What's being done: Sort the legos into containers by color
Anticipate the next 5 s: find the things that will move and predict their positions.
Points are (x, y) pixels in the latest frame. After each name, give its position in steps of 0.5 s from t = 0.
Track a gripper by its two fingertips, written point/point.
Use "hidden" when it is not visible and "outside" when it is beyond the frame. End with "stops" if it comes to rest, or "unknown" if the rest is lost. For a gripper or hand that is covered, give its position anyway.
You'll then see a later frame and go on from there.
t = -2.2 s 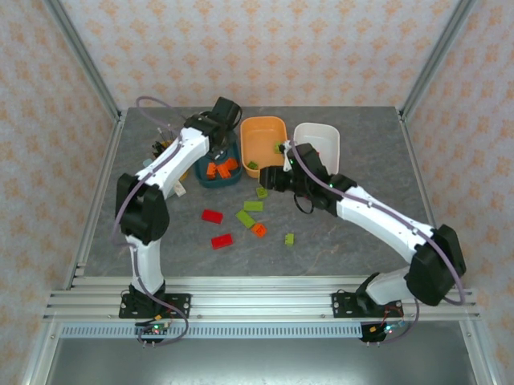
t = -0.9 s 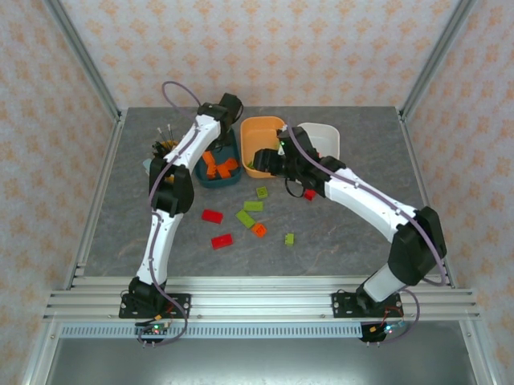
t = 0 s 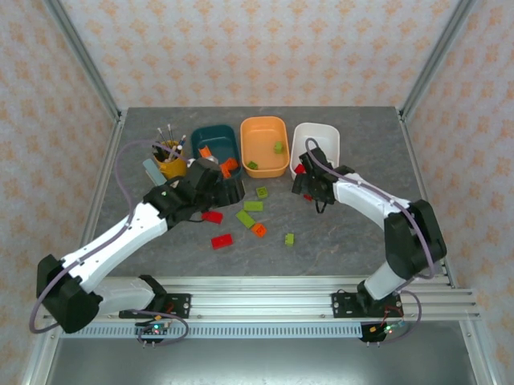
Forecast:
small red brick: (309, 194) (309, 194) hidden hidden (319, 172) stops
robot's left gripper: (214, 194)/(239, 188) (218, 192)/(242, 185) (218, 192)/(242, 185) (236, 173)/(260, 166) (264, 156)/(287, 148) (263, 159)/(286, 151) (241, 178)/(264, 172) (249, 197)/(272, 195) (253, 194)/(269, 193) (254, 192)/(265, 191) (255, 194)/(263, 193)
robot's right gripper: (301, 187)/(323, 193) (302, 189)/(319, 195) (305, 191)/(312, 193) (309, 161)/(317, 164) (318, 166)/(326, 168) (312, 167)/(326, 170) (303, 154)/(319, 158) (296, 209)/(315, 213) stops

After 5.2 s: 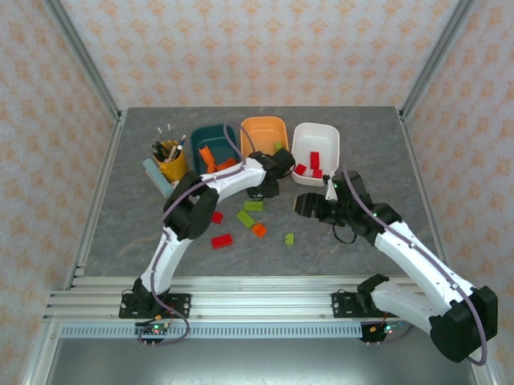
robot's left gripper: (255, 193)/(263, 193) (264, 161)/(273, 160) (267, 164)/(275, 161) (264, 163)/(278, 160) (231, 143)/(252, 136) (198, 217)/(218, 208) (194, 233)/(213, 223) (186, 233)/(204, 222) (185, 233)/(203, 222) (195, 221)/(214, 211) (215, 183)/(234, 171)
robot's right gripper: (297, 205)/(315, 209) (303, 169)/(321, 176) (296, 158)/(315, 166) (296, 159)/(315, 167) (291, 172)/(311, 175) (261, 227)/(279, 219) (252, 228)/(269, 219) (241, 224)/(256, 216) (245, 222)/(253, 217) (242, 200)/(249, 197) (261, 148)/(268, 147)

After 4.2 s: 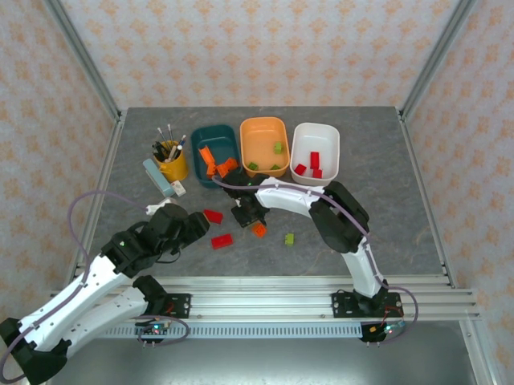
robot's left gripper: (186, 233)/(204, 222) (206, 205)/(226, 195) (223, 173)/(241, 161) (228, 172)/(246, 161) (235, 194)/(255, 186) (249, 238)/(269, 227) (255, 239)/(269, 226) (257, 236)/(263, 231) (250, 204)/(257, 199) (225, 152)/(232, 148) (217, 157)/(224, 154)
robot's right gripper: (245, 221)/(252, 217) (250, 169)/(257, 167) (262, 153)/(269, 152) (258, 152)/(271, 151) (271, 154)/(287, 153) (280, 223)/(297, 220) (293, 226)/(311, 223) (302, 221)/(321, 222) (288, 211)/(305, 215) (256, 165)/(271, 172) (256, 136)/(270, 146)

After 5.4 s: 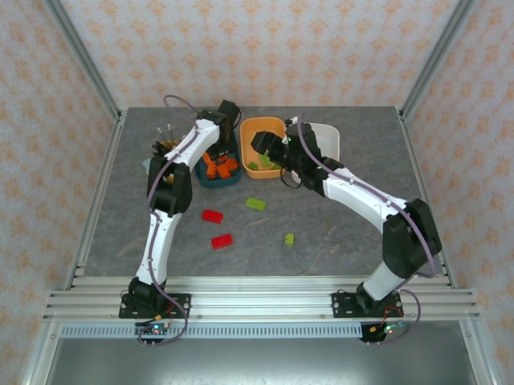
long red brick: (212, 216) (212, 216) (212, 216) hidden hidden hidden (277, 152) (288, 153) (299, 154) (303, 155) (303, 155)
robot's left gripper: (215, 157)/(226, 153) (206, 146)/(221, 139) (175, 205)/(192, 193) (156, 233)/(173, 219) (155, 235)/(173, 220) (168, 226)/(185, 211) (218, 190)/(236, 178) (255, 172)/(273, 163) (258, 176)/(277, 167) (242, 201)/(257, 188) (251, 212)/(262, 194)
robot's right gripper: (254, 140)/(269, 148) (246, 166)/(264, 167) (223, 209)/(240, 200) (209, 225)/(225, 211) (211, 221)/(220, 213) (215, 216)/(221, 211) (277, 159)/(285, 158) (304, 147)/(311, 149) (300, 151)/(313, 156) (292, 154)/(306, 156) (297, 190)/(311, 191)

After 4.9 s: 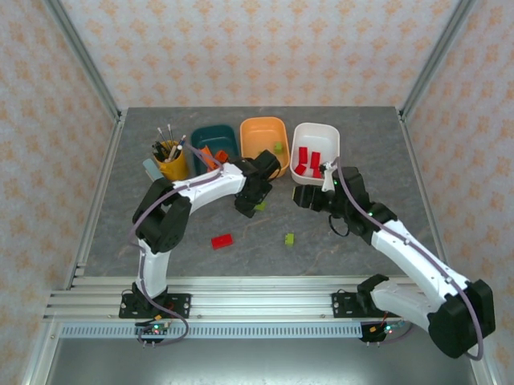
small green brick: hidden hidden hidden hidden hidden (275, 168) (275, 168) (273, 168) (263, 168) stops
long green brick: (255, 204) (255, 204) (255, 203) (255, 202) (257, 175) (258, 148) (257, 149) (272, 156) (275, 160) stops
robot's left gripper: (250, 211)/(261, 195) (253, 212)/(261, 196) (252, 209)/(256, 200) (252, 206)/(256, 200) (259, 162)/(266, 157) (251, 145)/(257, 142) (249, 145)/(256, 144) (267, 152)/(273, 150) (270, 161)/(277, 159) (265, 156)/(278, 151) (224, 154)/(241, 147)
robot's right gripper: (296, 191)/(310, 192) (298, 194)/(312, 195) (299, 195)/(313, 197) (299, 195)/(313, 197) (300, 176)/(314, 180) (296, 153)/(310, 160) (297, 153)/(310, 161) (298, 154)/(311, 162) (299, 154)/(312, 162) (299, 155)/(312, 163) (273, 187)/(289, 186)

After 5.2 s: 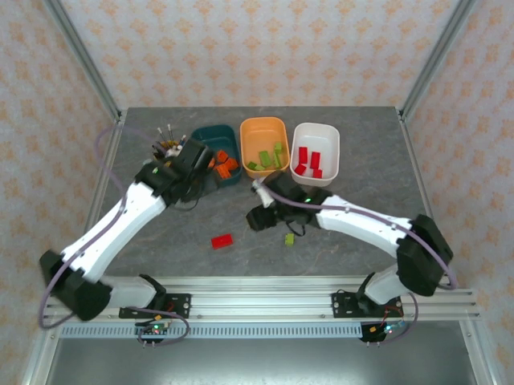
long red brick: (222, 241) hidden hidden hidden hidden hidden (318, 137) (315, 140) stops
robot's left gripper: (196, 189)/(213, 181) (163, 228)/(178, 217) (160, 231)/(175, 219) (166, 237)/(180, 225) (206, 219)/(220, 208) (263, 174)/(278, 166) (285, 150)/(300, 143) (283, 155)/(298, 148) (278, 156)/(293, 150) (264, 182)/(280, 177) (241, 220)/(257, 217)
robot's right gripper: (251, 220)/(265, 211) (227, 254)/(239, 229) (220, 244)/(228, 229) (223, 235)/(227, 229) (253, 177)/(260, 175) (315, 133)/(322, 135) (314, 135)/(321, 137) (312, 136)/(320, 140) (310, 131)/(323, 137) (304, 143)/(320, 149) (288, 222)/(310, 225)

